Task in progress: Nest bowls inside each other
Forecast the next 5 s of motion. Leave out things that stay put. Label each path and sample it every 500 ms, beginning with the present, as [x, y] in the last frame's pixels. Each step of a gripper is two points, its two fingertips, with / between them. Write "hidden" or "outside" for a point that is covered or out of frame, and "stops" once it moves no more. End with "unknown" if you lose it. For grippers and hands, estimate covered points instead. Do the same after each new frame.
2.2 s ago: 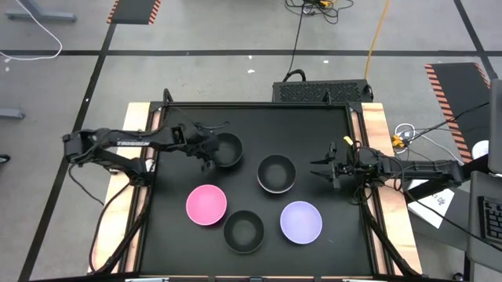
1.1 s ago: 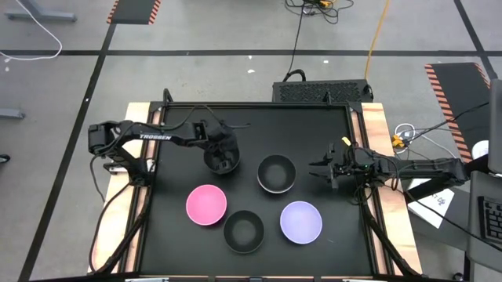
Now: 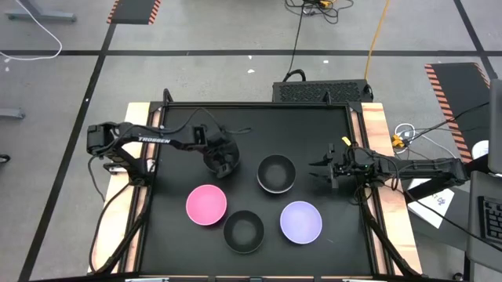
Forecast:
black bowl: [221, 155] [218, 150] [218, 150] [218, 150] [218, 150] [218, 150] [218, 150] [221, 148] [225, 146] [238, 149] [253, 145]
left gripper: [219, 145]/[217, 160] [214, 144]/[213, 159] [214, 144]/[214, 158] [215, 143]/[215, 157] [214, 144]/[214, 156] [212, 148]/[212, 156] [210, 153]/[210, 157] [211, 154]/[211, 157] [213, 154]/[213, 157] [225, 155]/[224, 158] [240, 151]/[239, 154]

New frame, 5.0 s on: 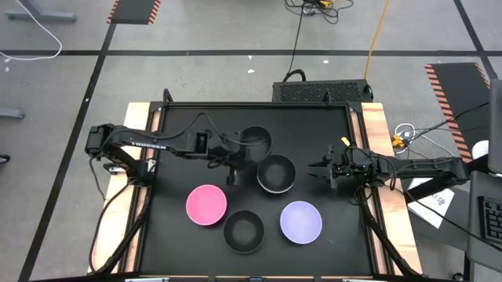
black bowl: [253, 145] [261, 152] [274, 160] [277, 162] [280, 165] [278, 168] [278, 170] [278, 170] [279, 171] [277, 171] [274, 175]
left gripper: [240, 151]/[239, 154] [247, 158]/[247, 161] [259, 165]/[259, 168] [262, 168]/[262, 171] [265, 170]/[265, 174] [264, 173]/[264, 177] [264, 174]/[263, 177] [264, 175]/[264, 178] [265, 175]/[264, 179] [263, 175]/[263, 179] [261, 179]/[260, 182]

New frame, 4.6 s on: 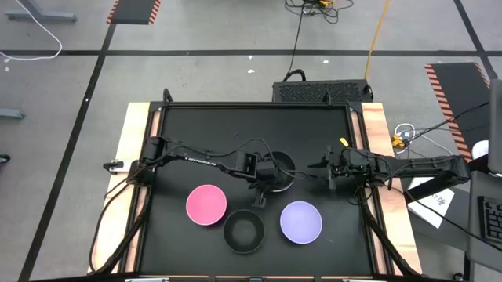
black bowl: [276, 171] [274, 176] [269, 178] [266, 181] [269, 185] [267, 183] stops
black bowl with white rim: [275, 173] [273, 178] [269, 181] [266, 185] [268, 188] [266, 185] stops
left gripper: [263, 175]/[262, 179] [260, 179]/[260, 183] [256, 181]/[255, 184] [253, 184]/[252, 187] [255, 187]/[253, 192] [255, 183]/[251, 194] [256, 181]/[251, 196] [247, 177]/[243, 192] [232, 171]/[229, 185] [216, 161]/[215, 173] [210, 160]/[210, 171]

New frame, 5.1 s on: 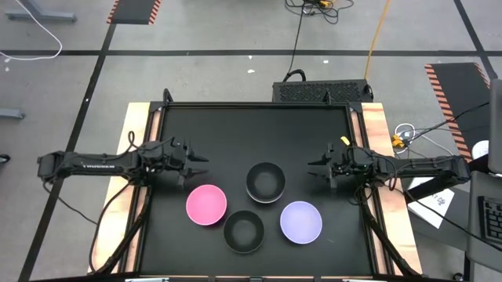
left gripper: [209, 161]/[209, 172] [209, 165]/[208, 173] [198, 164]/[197, 173] stops
right gripper: [307, 164]/[307, 172] [307, 160]/[307, 168] [307, 159]/[307, 168] [307, 157]/[307, 166] [311, 175]/[312, 183] [316, 192]/[318, 200] [320, 209]/[323, 217] [308, 195]/[312, 203] [312, 196]/[315, 204] [318, 196]/[322, 203] [316, 198]/[321, 205]

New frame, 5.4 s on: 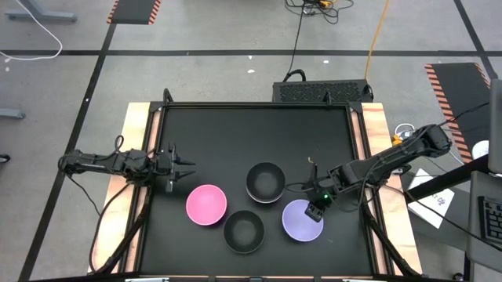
purple bowl: [303, 221] [303, 222] [303, 222] [303, 221] [309, 221] [298, 209] [289, 197] [282, 184] [275, 172] [271, 173] [268, 177]
right gripper: [314, 199]/[318, 206] [316, 199]/[320, 206] [316, 200]/[319, 206] [314, 203]/[316, 206] [316, 202]/[318, 205] [308, 189]/[309, 193] [299, 177]/[301, 180] [291, 165]/[292, 168] [283, 153]/[283, 157] [278, 154]/[278, 157] [275, 157]/[275, 161]

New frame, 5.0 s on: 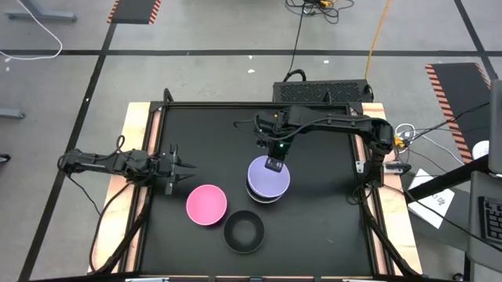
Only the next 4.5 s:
black bowl: [266, 182] [268, 183] [271, 176] [273, 170] [274, 167] [274, 166] [271, 165] [267, 164] stops
black bowl with white rim: [265, 184] [267, 186] [270, 178] [272, 171] [273, 169] [273, 167] [271, 167] [267, 166] stops
purple bowl: [268, 177] [270, 182] [271, 175] [273, 168] [274, 166] [275, 164] [272, 164] [268, 163] stops
right gripper: [275, 157]/[275, 161] [275, 163]/[275, 167] [275, 156]/[275, 160] [277, 150]/[277, 154] [278, 148]/[278, 151] [278, 146]/[278, 151] [276, 146]/[275, 150] [273, 144]/[272, 150] [274, 141]/[270, 153] [274, 138]/[269, 153]

